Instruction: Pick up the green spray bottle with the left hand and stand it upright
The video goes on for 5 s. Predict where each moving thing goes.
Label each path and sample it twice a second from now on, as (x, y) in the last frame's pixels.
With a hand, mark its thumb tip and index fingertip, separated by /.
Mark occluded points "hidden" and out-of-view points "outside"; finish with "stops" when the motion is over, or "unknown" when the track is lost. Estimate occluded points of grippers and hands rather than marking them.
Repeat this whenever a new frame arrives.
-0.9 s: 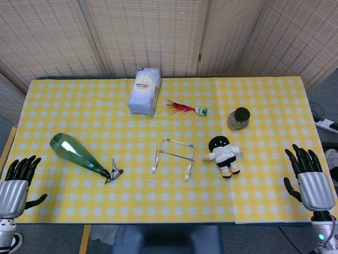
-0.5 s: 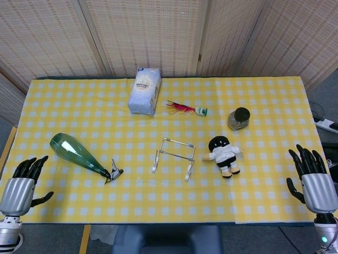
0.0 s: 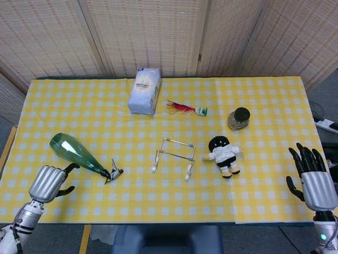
green spray bottle: (79, 155) (79, 155) (79, 155) (79, 155) (81, 151) (85, 141) (77, 138) (75, 139) (75, 141) (73, 141) (72, 141)
left robot hand: (74, 187)/(79, 167) (92, 181)/(99, 165) (99, 179)/(106, 164) (102, 175)/(106, 166) (102, 169)/(104, 162) (95, 151)/(95, 144) (70, 138)/(66, 124) (65, 135)/(58, 120) (65, 137)/(60, 123) (65, 137)/(56, 120) (63, 140)/(52, 121)
right robot hand: (288, 177)/(289, 148) (294, 175)/(297, 147) (297, 175)/(302, 146) (299, 175)/(304, 146) (298, 176)/(303, 147) (296, 178)/(301, 149) stops

